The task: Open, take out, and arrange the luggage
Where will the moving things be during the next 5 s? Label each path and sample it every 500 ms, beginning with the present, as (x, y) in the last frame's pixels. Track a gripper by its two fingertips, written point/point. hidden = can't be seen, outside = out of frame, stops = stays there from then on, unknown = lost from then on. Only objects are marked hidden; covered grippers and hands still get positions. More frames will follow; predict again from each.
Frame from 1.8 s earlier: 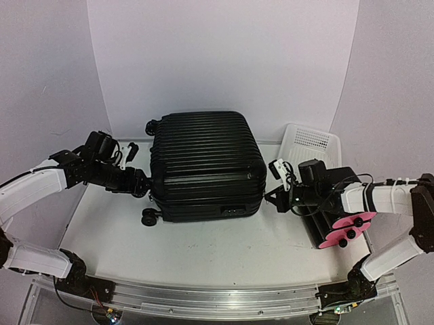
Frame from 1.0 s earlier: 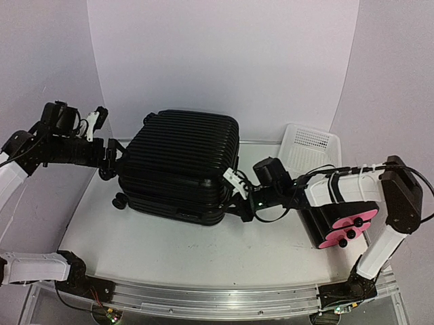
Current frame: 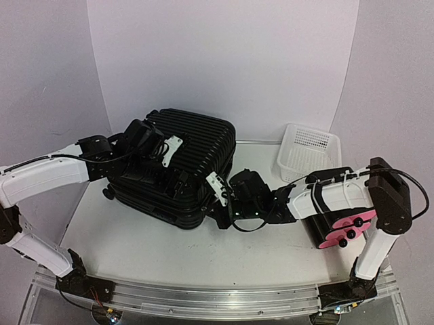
black ribbed hard-shell suitcase: (172, 168) (176, 167) (168, 160) (162, 159) (157, 166) (155, 169) (157, 169) (164, 161) (161, 164) (153, 175) (151, 181)
robot's left gripper: (171, 173)/(193, 188) (167, 169)/(188, 181) (152, 163)/(175, 173) (129, 125)/(149, 119) (180, 119)/(197, 120) (186, 141)/(201, 145) (180, 144)/(195, 150) (178, 145)/(192, 150) (174, 145)/(193, 149) (188, 127)/(207, 132) (206, 126)/(223, 137)
robot's right gripper: (207, 211)/(207, 211) (224, 191)/(225, 191) (220, 173)/(220, 173) (212, 180)/(212, 179) (180, 208)/(181, 207) (188, 210)/(188, 210) (202, 193)/(202, 193) (222, 163)/(222, 163) (219, 171)/(219, 171) (181, 212)/(182, 212) (179, 216)/(179, 216)

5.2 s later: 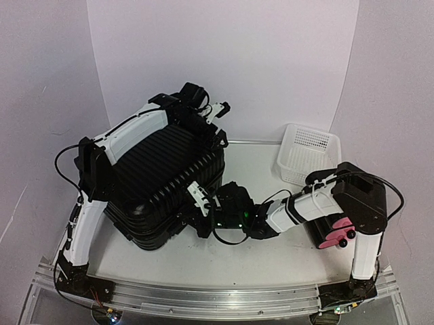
black ribbed hard-shell suitcase: (151, 181) (151, 180) (151, 179) (151, 179) (153, 181) (149, 186) (152, 190) (156, 190) (156, 190) (160, 188) (165, 181)
robot's left gripper: (210, 135)/(226, 147) (211, 138)/(224, 150) (212, 138)/(224, 150) (196, 133)/(212, 143) (134, 122)/(154, 119) (155, 128)/(168, 127) (160, 128)/(171, 128) (164, 126)/(179, 130) (99, 159)/(123, 147) (95, 190)/(118, 175) (115, 140)/(136, 135)
robot's right gripper: (182, 216)/(182, 216) (198, 204)/(198, 204) (224, 177)/(224, 177) (225, 168)/(226, 167) (226, 174)/(226, 174) (213, 199)/(213, 199) (231, 185)/(231, 185) (228, 172)/(228, 171) (228, 171)/(228, 171) (229, 173)/(230, 173) (222, 196)/(222, 196)

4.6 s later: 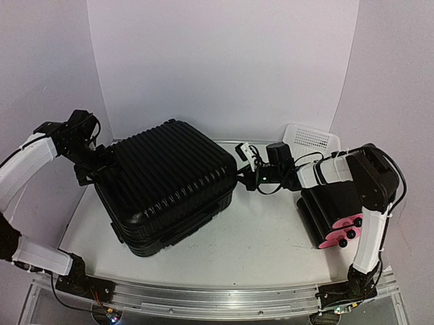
black ribbed hard-shell suitcase: (163, 186) (166, 179) (167, 175) (167, 175) (172, 168) (172, 167) (174, 166) (176, 163) (176, 162) (176, 162) (171, 163)
robot's left gripper: (98, 182)/(122, 169) (122, 133)/(143, 129) (86, 162)/(109, 149) (124, 215)/(131, 199) (135, 201)/(138, 191) (129, 211)/(134, 197) (135, 215)/(142, 201) (139, 211)/(144, 200) (140, 209)/(145, 198) (137, 208)/(142, 198) (123, 207)/(135, 193)
robot's right gripper: (232, 176)/(232, 176) (209, 210)/(209, 210) (204, 218)/(205, 218) (204, 218)/(204, 217) (207, 210)/(207, 210) (205, 207)/(205, 207) (205, 207)/(205, 207) (213, 200)/(214, 200) (234, 178)/(234, 177) (245, 150)/(246, 150) (240, 154)/(240, 154)

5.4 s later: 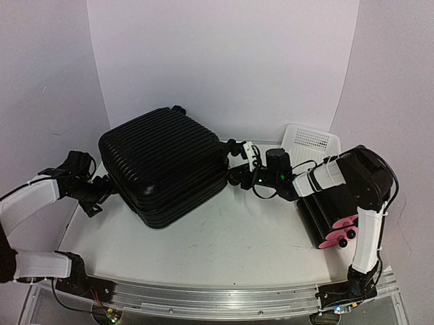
black ribbed hard-shell suitcase: (162, 167) (155, 173) (154, 174) (155, 174) (157, 173) (158, 173) (158, 173) (159, 173) (163, 171) (171, 168) (176, 167)
robot's left gripper: (101, 208)/(116, 191) (109, 154)/(128, 142) (208, 136)/(225, 143) (216, 158)/(229, 167) (212, 162)/(224, 172) (209, 160)/(221, 170) (185, 149)/(204, 154) (94, 164)/(113, 149) (101, 186)/(115, 166) (124, 179)/(131, 159) (119, 144)/(130, 126)
robot's right gripper: (230, 170)/(231, 170) (215, 194)/(215, 194) (216, 194)/(216, 194) (217, 193)/(218, 193) (223, 189)/(224, 189) (221, 174)/(222, 174) (234, 171)/(242, 169) (235, 202)/(252, 193) (228, 188)/(239, 166) (206, 190)/(213, 161) (184, 193)/(201, 168)

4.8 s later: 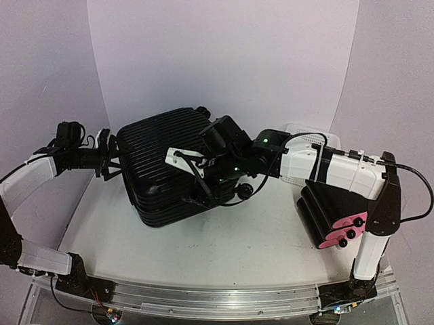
robot's left gripper: (126, 168)/(134, 149) (121, 109)/(136, 98) (127, 122)/(146, 121) (127, 129)/(143, 129) (122, 148)/(139, 146) (120, 158)/(137, 147) (113, 158)/(127, 144) (116, 164)/(128, 150) (115, 166)/(128, 153) (108, 155)/(121, 143) (81, 161)/(100, 147)
robot's right gripper: (185, 198)/(193, 166) (211, 181)/(236, 181) (209, 166)/(233, 176) (217, 160)/(238, 174) (232, 145)/(250, 158) (234, 140)/(252, 154) (243, 158)/(259, 178) (245, 202)/(258, 209) (226, 210)/(241, 219) (223, 195)/(238, 207) (210, 170)/(227, 180)

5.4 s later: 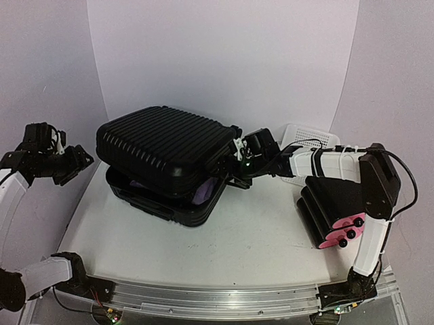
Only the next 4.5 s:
black ribbed hard-shell suitcase: (168, 165) (169, 165) (170, 165) (170, 165) (170, 165) (168, 162) (166, 160) (165, 159) stops
robot's left gripper: (78, 172)/(93, 160) (100, 190)/(114, 174) (95, 136)/(113, 122) (104, 142)/(122, 132) (104, 149)/(120, 140) (104, 158)/(118, 148) (106, 165)/(120, 151) (112, 186)/(121, 170) (119, 189)/(120, 183) (121, 164)/(123, 155)
robot's right gripper: (209, 173)/(226, 181) (209, 149)/(225, 158) (230, 168)/(248, 178) (225, 170)/(236, 179) (221, 174)/(234, 186) (217, 169)/(231, 181) (215, 159)/(229, 176) (214, 152)/(225, 171) (214, 147)/(224, 167) (213, 145)/(223, 165)

